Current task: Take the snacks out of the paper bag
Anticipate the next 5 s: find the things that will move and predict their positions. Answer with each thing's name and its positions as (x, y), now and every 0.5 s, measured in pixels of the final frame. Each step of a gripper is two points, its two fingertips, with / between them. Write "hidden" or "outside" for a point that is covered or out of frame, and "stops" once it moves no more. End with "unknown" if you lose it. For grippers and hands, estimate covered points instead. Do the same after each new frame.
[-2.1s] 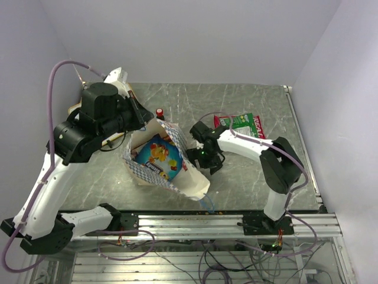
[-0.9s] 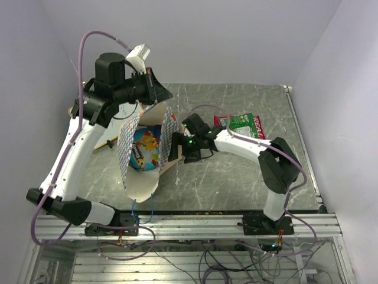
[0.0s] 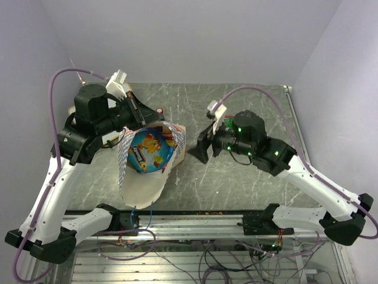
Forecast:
checkered paper bag: (150, 162) (150, 163) (150, 165) (149, 165) (150, 166) (149, 166) (149, 166) (149, 166) (148, 169) (148, 172) (147, 173)
large blue snack pouch: (149, 151) (151, 151) (149, 155) (147, 160) (147, 161) (144, 161) (143, 162) (142, 163) (143, 165) stops
robot's left gripper: (163, 116)/(163, 116) (161, 118)/(161, 118) (160, 123)/(160, 123) (157, 132)/(157, 132) (156, 132)/(156, 132) (151, 137)/(151, 137) (147, 142)/(147, 142) (148, 139)/(148, 139) (144, 145)/(144, 145) (143, 143)/(143, 143) (140, 143)/(140, 143)
robot's right gripper: (188, 149)/(200, 134) (136, 187)/(143, 176) (162, 177)/(171, 174) (185, 177)/(197, 175) (149, 169)/(153, 167) (171, 159)/(173, 159) (176, 163)/(181, 162) (135, 174)/(144, 159) (129, 181)/(140, 160) (134, 173)/(142, 163) (141, 165)/(142, 164)

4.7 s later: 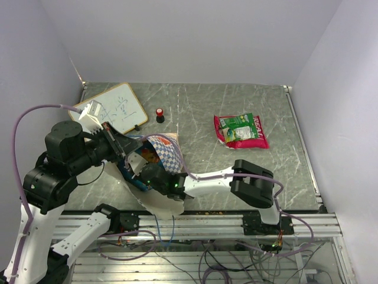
checkered paper bag: (148, 173) (147, 173) (146, 173) (146, 168) (147, 162) (148, 164) (148, 167) (148, 167) (148, 167) (147, 168) (146, 172)
large blue snack pouch: (142, 167) (144, 166) (145, 165) (145, 162) (142, 159) (142, 162) (142, 164) (143, 165) (144, 165) (146, 164) (147, 166)
robot's left gripper: (142, 142)/(142, 142) (139, 144)/(139, 144) (139, 143)/(139, 143) (138, 146)/(138, 146) (137, 147)/(137, 147) (141, 145)/(141, 145) (142, 145)/(142, 145) (140, 146)/(140, 146) (139, 149)/(139, 149) (137, 150)/(137, 150) (136, 141)/(136, 141)
robot's right gripper: (138, 169)/(141, 165) (140, 166)/(142, 163) (132, 186)/(142, 169) (138, 170)/(139, 168) (142, 160)/(143, 159) (148, 155)/(149, 154) (139, 168)/(144, 159) (128, 179)/(129, 159) (130, 176)/(129, 162) (131, 166)/(131, 165) (138, 162)/(139, 161)

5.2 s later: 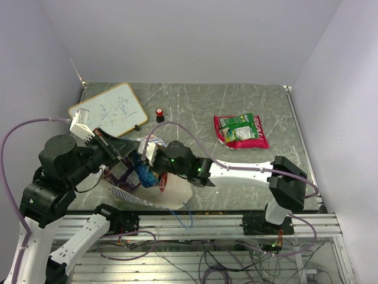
checkered paper bag: (146, 174) (144, 177) (142, 181) (139, 169) (140, 167) (140, 167) (141, 166) (141, 166) (141, 166) (140, 164) (142, 154)
large blue snack pouch: (146, 167) (145, 163) (145, 159) (160, 132) (189, 111) (230, 117) (245, 127) (243, 128) stops
orange Fox's candy pouch: hidden hidden hidden (142, 157) (142, 157) (142, 156) (142, 156) (142, 156) (142, 156) (142, 156) (146, 145)
purple snack packet: (123, 174) (123, 176) (123, 178) (122, 173) (121, 171) (121, 171) (121, 171) (122, 172) (123, 172) (125, 172) (130, 157)
small red snack packet: (162, 180) (159, 181) (157, 184) (152, 175) (151, 172) (151, 172) (151, 172) (151, 172) (151, 172) (150, 171) (152, 160)
robot's left gripper: (137, 141)/(137, 141) (137, 136)/(137, 136) (132, 127)/(132, 127) (132, 130)/(132, 130) (136, 125)/(136, 125) (137, 128)/(137, 128) (139, 121)/(139, 121) (142, 117)/(142, 117) (143, 113)/(143, 113) (145, 108)/(145, 108) (143, 98)/(143, 98)
robot's right gripper: (140, 160)/(140, 159) (137, 154)/(138, 153) (143, 143)/(143, 142) (152, 120)/(153, 119) (190, 87)/(191, 86) (241, 87)/(242, 87) (247, 106)/(248, 105) (227, 112)/(228, 111) (225, 120)/(228, 119) (219, 117)/(235, 113) (172, 148)/(185, 138)

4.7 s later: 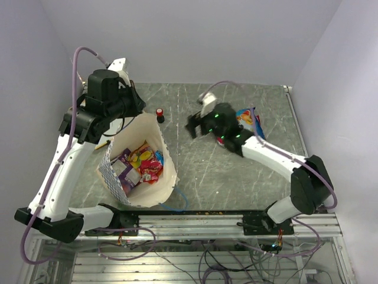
checkered paper bag: (139, 163) (144, 144) (148, 136) (150, 139) (153, 146) (156, 148) (155, 151) (156, 154) (156, 156) stops
orange Fox's candy pouch: (142, 156) (150, 134) (155, 124) (159, 125) (163, 128) (165, 133) (165, 135) (164, 138) (163, 139) stops
purple snack packet: (125, 172) (134, 143) (138, 130) (140, 133) (142, 137) hidden (145, 143) (144, 146) (142, 149) (141, 151) (140, 153)
small red snack packet: (150, 170) (154, 150) (156, 140) (157, 141) (160, 143) (161, 145) (161, 148) (161, 150) (163, 151) (164, 151) (166, 151)
blue M&M's packet: (159, 158) hidden hidden hidden (175, 136) (176, 138) (174, 146) hidden hidden hidden hidden
robot's left gripper: (146, 104)/(146, 104) (144, 83)/(144, 83) (164, 93)/(164, 93) (172, 115)/(172, 115) (171, 122)/(171, 122) (171, 131)/(171, 131) (171, 131)/(171, 131) (168, 134)/(168, 134) (166, 138)/(166, 138) (168, 133)/(168, 133) (168, 130)/(168, 130)
robot's right gripper: (186, 126)/(201, 116) (171, 160)/(183, 152) (164, 158)/(177, 151) (171, 161)/(185, 155) (190, 148)/(206, 143) (173, 155)/(189, 145) (162, 175)/(169, 166) (163, 166)/(168, 160) (179, 162)/(187, 155) (160, 166)/(170, 155) (149, 167)/(163, 152)

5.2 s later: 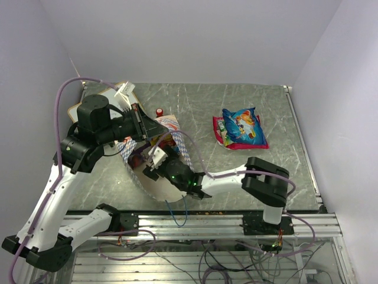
checkered paper bag: (156, 159) (156, 159) (155, 155) (156, 151) (157, 152) (157, 154) (156, 158) (154, 161) (152, 153) (159, 158) (156, 152)
orange Fox's candy pouch: (161, 141) (159, 139) (158, 138) hidden hidden hidden (150, 152) (155, 154) (146, 151) (170, 147) (195, 115)
purple snack packet: (139, 154) (137, 154) (136, 153) (136, 152) (135, 154) (133, 156) (135, 159) (140, 162) (139, 160) (145, 161) (146, 157)
small red snack packet: (167, 151) (163, 156) (161, 159) hidden (164, 157) (162, 158) (161, 159) hidden hidden (167, 165) (167, 163)
blue M&M's packet: hidden hidden hidden hidden hidden hidden (169, 157) hidden hidden (178, 164) (178, 161)
robot's left gripper: (168, 130)/(168, 130) (162, 125)/(162, 125) (163, 125)/(163, 125) (156, 128)/(156, 128) (148, 129)/(148, 129) (149, 125)/(149, 125) (149, 122)/(149, 122) (146, 109)/(146, 109) (143, 108)/(143, 108) (147, 121)/(147, 121) (149, 119)/(149, 119)
robot's right gripper: (147, 164)/(160, 149) (142, 154)/(155, 140) (144, 141)/(158, 128) (150, 132)/(153, 130) (153, 140)/(154, 139) (145, 141)/(145, 140) (140, 135)/(141, 134) (149, 145)/(149, 143) (136, 143)/(137, 142) (164, 137)/(165, 136) (196, 104)/(198, 102)

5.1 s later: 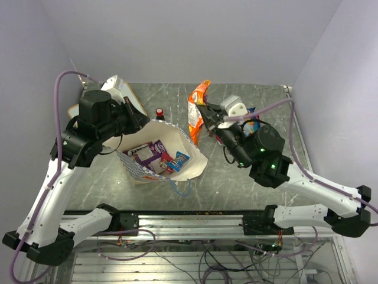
checkered paper bag: (155, 151) (156, 150) (156, 148) (156, 148) (156, 147) (156, 146) (157, 150) (161, 153) (170, 155) (175, 164) (175, 168)
large blue snack pouch: (243, 126) (243, 126) (243, 126) (242, 127) (242, 132) (246, 140) stops
orange Fox's candy pouch: (198, 111) (238, 107) (254, 114) (245, 120) (243, 132) (246, 143) (249, 144) stops
purple snack packet: (146, 157) (146, 157) (146, 156) (146, 156) (146, 156) (146, 156) (146, 157) (151, 151) (148, 158) (153, 165) (154, 167)
small red snack packet: (167, 163) (167, 162) (167, 162) (167, 162) (167, 162) (167, 161) (167, 162) (165, 153) (167, 156) (169, 161) (169, 163)
blue M&M's packet: (178, 161) (178, 161) (178, 160) (178, 160) (178, 160) (178, 160) (178, 161) (175, 150) (174, 153) (177, 159) (178, 160)
robot's left gripper: (149, 119)/(149, 119) (147, 114)/(147, 114) (153, 109)/(153, 109) (154, 108)/(154, 108) (156, 108)/(156, 108) (160, 107)/(160, 107) (159, 106)/(159, 106) (152, 94)/(152, 94) (182, 141)/(182, 141) (202, 150)/(202, 150) (196, 144)/(196, 144)
robot's right gripper: (197, 101)/(199, 100) (246, 94)/(247, 94) (246, 107)/(247, 107) (236, 113)/(237, 113) (231, 120)/(235, 120) (233, 121)/(245, 123) (228, 109)/(245, 109) (201, 126)/(217, 124) (215, 135)/(230, 135) (217, 148)/(231, 140) (211, 169)/(216, 148)

